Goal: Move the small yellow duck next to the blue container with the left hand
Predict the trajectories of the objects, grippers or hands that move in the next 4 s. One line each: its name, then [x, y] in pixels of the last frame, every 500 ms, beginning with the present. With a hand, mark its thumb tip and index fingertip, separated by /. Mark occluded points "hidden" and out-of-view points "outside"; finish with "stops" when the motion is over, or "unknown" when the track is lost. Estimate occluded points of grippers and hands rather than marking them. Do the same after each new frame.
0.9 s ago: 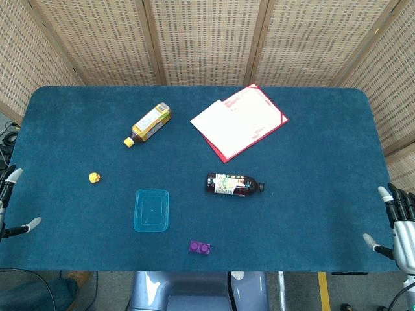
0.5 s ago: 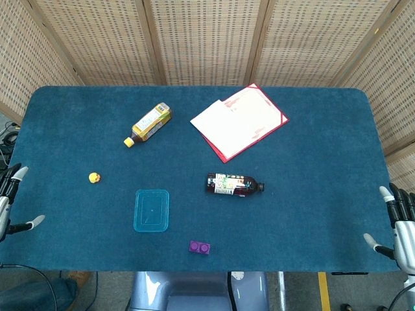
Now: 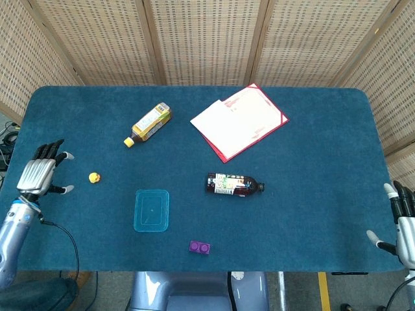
small yellow duck: [95, 178] [95, 178] [95, 178] [95, 176] [101, 176] [123, 204] [124, 208] stops
left robot hand: [73, 187]/[73, 157] [85, 186]/[86, 165] [91, 184]/[94, 169] [93, 182]/[95, 169] [99, 181]/[102, 170] [119, 209]/[124, 197] [121, 213]/[126, 201] [108, 210]/[112, 177] [100, 207]/[104, 162]
right robot hand: [368, 232]/[386, 185] [366, 231]/[383, 185] [366, 231]/[383, 184] [367, 230]/[384, 184] [369, 230]/[387, 183] [370, 231]/[390, 184] [371, 231]/[391, 184] [372, 231]/[393, 184] [373, 232]/[395, 184]

